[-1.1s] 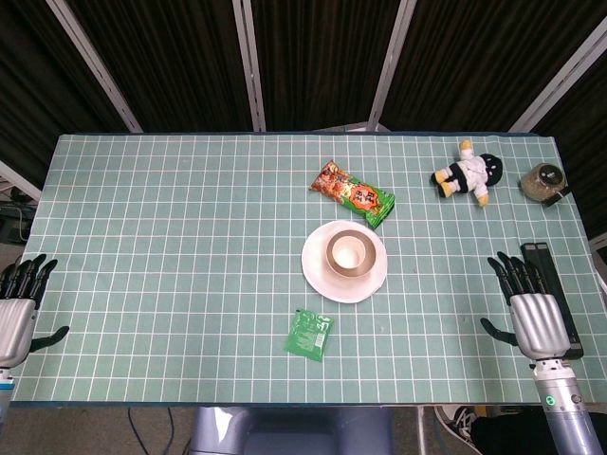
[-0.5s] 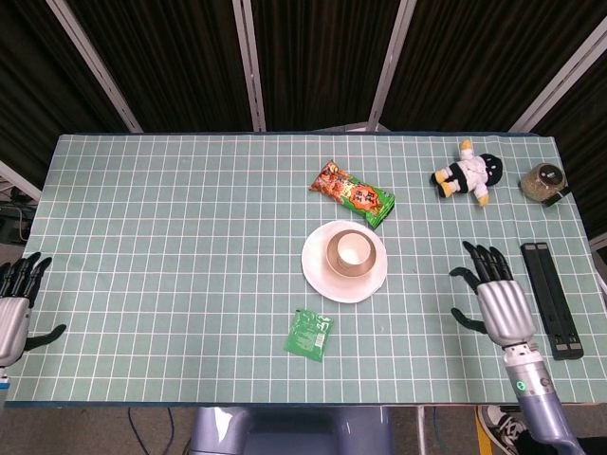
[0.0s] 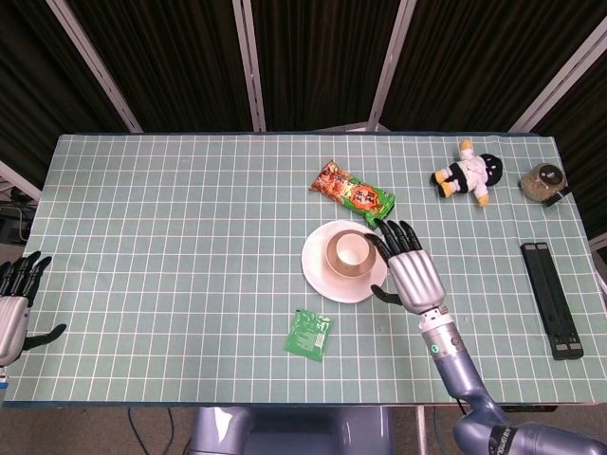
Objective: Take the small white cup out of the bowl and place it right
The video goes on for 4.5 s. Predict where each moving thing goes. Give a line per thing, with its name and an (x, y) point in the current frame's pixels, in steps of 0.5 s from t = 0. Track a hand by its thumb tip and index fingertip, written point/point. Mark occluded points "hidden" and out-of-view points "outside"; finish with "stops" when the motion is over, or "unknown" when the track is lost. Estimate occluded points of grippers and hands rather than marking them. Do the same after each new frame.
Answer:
small white cup: (353, 249) (353, 249) (353, 249) (349, 249) (355, 241) (409, 231) (445, 246) (447, 262) (452, 262) (452, 262)
right robot hand: (372, 287)/(366, 236) (347, 278)/(340, 239) (343, 272)/(341, 253) (345, 268)/(344, 257) (359, 258)/(359, 253) (410, 250)/(411, 244) (443, 264)/(444, 258) (444, 278)/(445, 269) (447, 281)/(451, 252) (448, 283)/(455, 234)

